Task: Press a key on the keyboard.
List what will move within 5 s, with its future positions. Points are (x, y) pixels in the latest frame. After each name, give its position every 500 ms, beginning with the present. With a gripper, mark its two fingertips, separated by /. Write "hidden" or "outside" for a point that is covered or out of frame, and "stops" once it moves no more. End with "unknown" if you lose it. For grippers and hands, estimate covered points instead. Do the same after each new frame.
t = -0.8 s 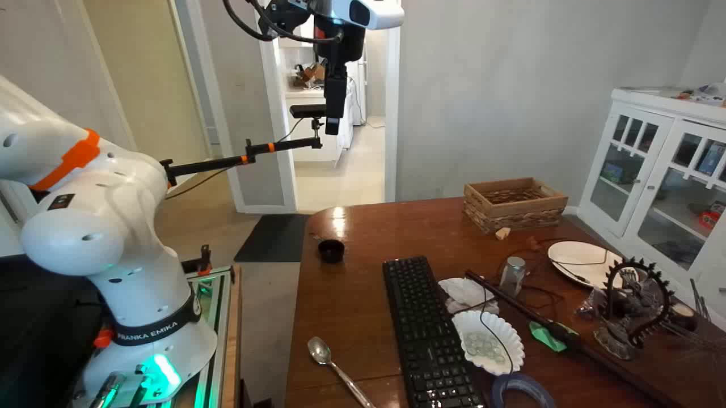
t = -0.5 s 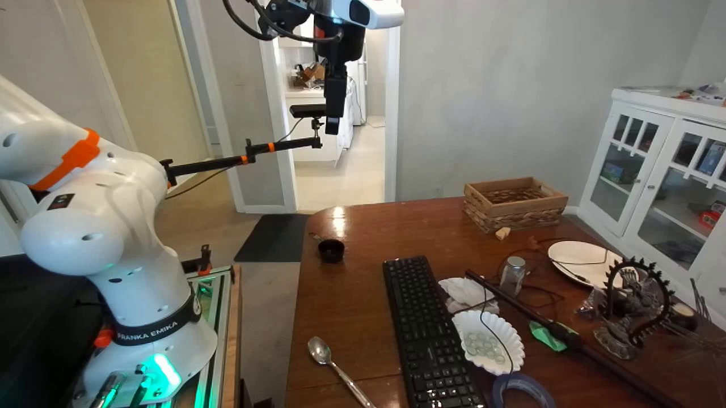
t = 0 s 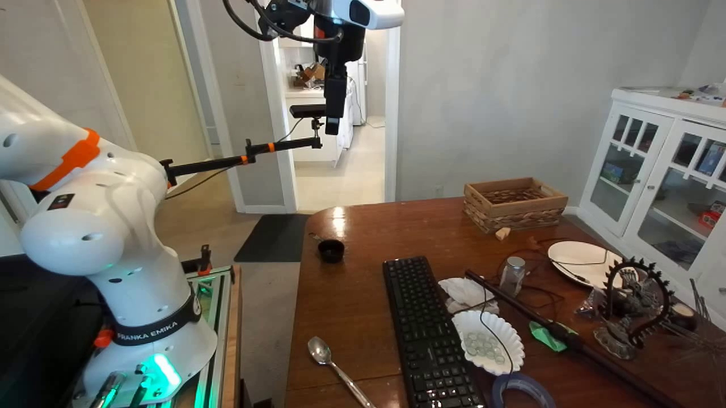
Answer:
gripper: (332, 135)/(332, 112) (332, 135)/(332, 112) (347, 147)/(346, 124) (403, 214)/(397, 183) (465, 268)/(441, 233) (476, 280)/(451, 244) (466, 300)/(441, 262) (452, 357)/(439, 332) (458, 390)/(457, 390) outside outside

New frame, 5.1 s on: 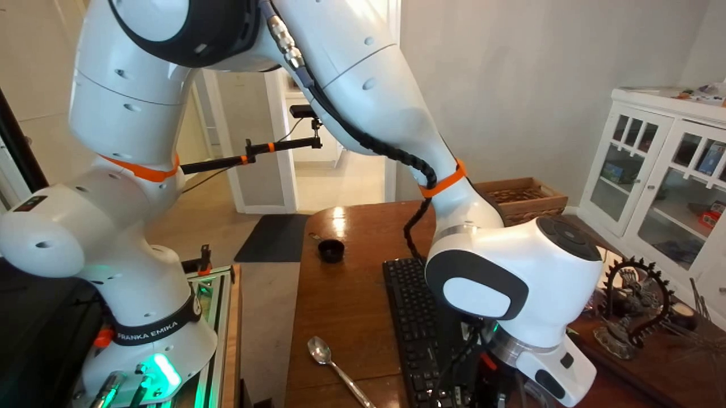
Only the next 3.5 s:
gripper: outside outside outside outside outside outside (465, 404)/(463, 391) (449, 364)/(438, 330)

